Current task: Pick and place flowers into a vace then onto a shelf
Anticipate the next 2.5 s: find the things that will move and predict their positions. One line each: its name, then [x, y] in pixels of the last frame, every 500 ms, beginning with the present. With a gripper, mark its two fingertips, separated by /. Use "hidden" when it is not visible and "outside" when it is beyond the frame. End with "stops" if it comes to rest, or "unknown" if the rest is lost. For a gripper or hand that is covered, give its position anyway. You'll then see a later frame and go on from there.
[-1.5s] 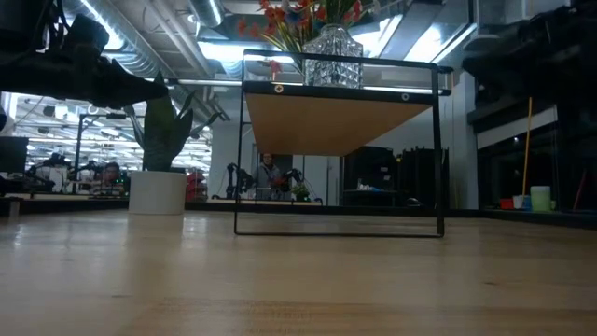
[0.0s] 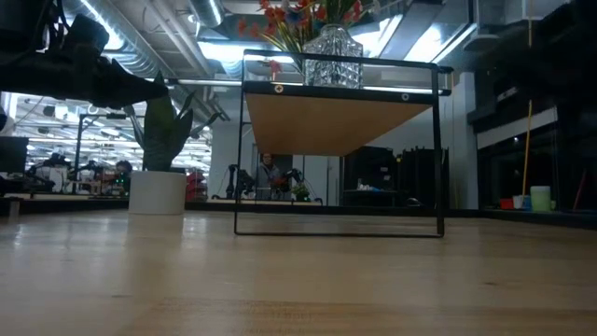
robot's right gripper: [488, 62]/[485, 65] [527, 44]/[521, 47] stops

